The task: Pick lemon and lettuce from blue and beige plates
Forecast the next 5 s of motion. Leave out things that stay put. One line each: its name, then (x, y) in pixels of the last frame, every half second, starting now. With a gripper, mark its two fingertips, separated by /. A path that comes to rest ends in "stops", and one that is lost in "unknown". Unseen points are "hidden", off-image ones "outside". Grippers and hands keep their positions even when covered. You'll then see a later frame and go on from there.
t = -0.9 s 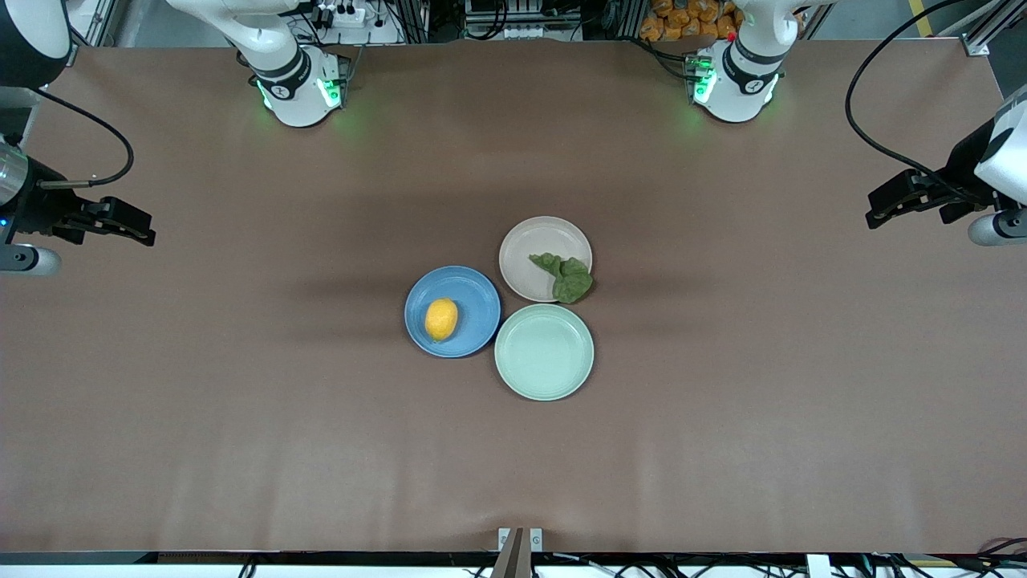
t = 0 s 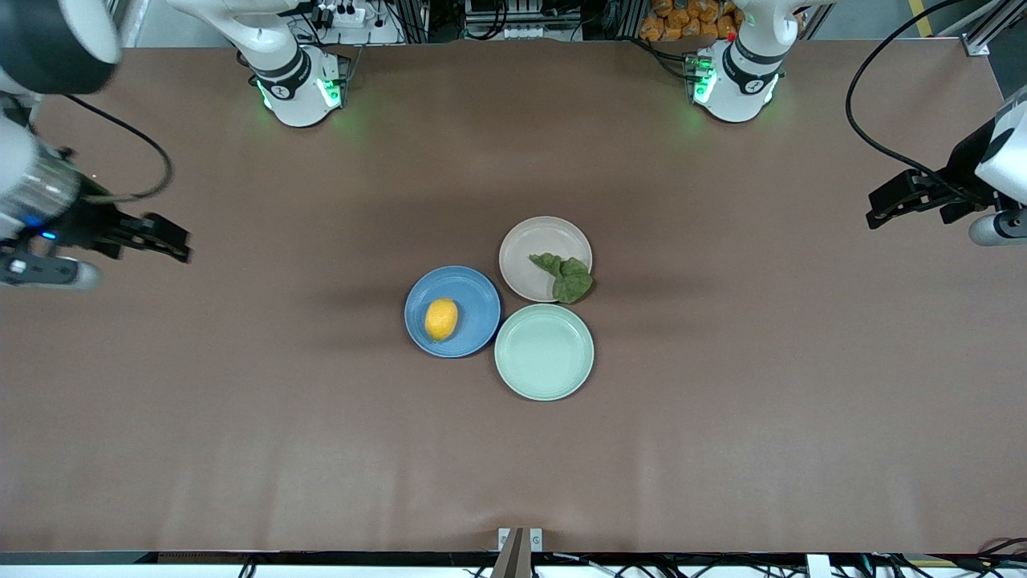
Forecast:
yellow lemon: (441, 320) (441, 320) (441, 320) (441, 320) (441, 320) (441, 321) (432, 329) (337, 324) (258, 333) (249, 327) (263, 317)
green lettuce leaf: (565, 276) (565, 276) (565, 276) (565, 276) (565, 276) (565, 276) (562, 275) (571, 284) (670, 317) (748, 333) (747, 341)
robot's left gripper: (871, 224)/(939, 218) (764, 241)/(822, 238) (628, 259)/(677, 252) (557, 276)/(599, 264) (539, 290)/(576, 276) (538, 291)/(571, 278) (552, 286)/(559, 283) (576, 291)/(577, 291) (688, 332)/(689, 332) (758, 345)/(759, 345) (760, 352)/(764, 351)
robot's right gripper: (128, 254)/(190, 258) (278, 306)/(331, 315) (403, 318)/(447, 327) (418, 310)/(460, 318) (423, 309)/(463, 317) (427, 308)/(462, 315) (424, 316)/(451, 322) (328, 313)/(357, 319) (239, 324)/(268, 326) (239, 320)/(267, 319) (250, 309)/(277, 308)

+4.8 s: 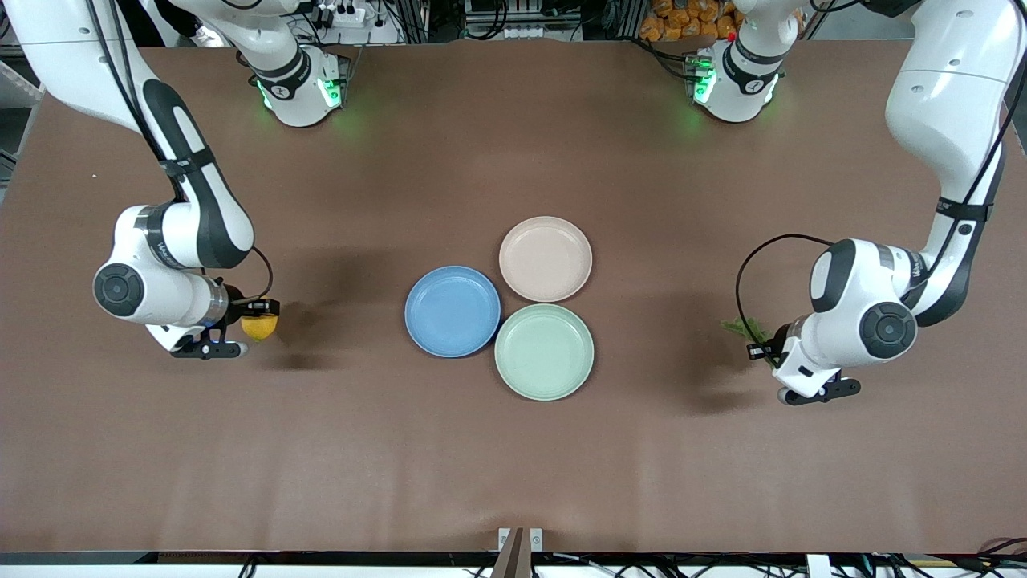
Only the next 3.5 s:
green lettuce leaf: (753, 339) (737, 344) stops
robot's left gripper: (762, 350)/(763, 350) (753, 358)/(776, 353) (778, 369)/(826, 359) (818, 341)/(874, 327) (839, 299)/(903, 286) (851, 262)/(919, 252) (851, 253)/(918, 245) (844, 240)/(910, 233)
robot's right gripper: (248, 312)/(275, 312) (245, 307)/(281, 306) (194, 306)/(241, 307) (106, 282)/(162, 284) (75, 240)/(137, 241) (79, 241)/(143, 242) (67, 242)/(133, 242) (57, 241)/(124, 242)

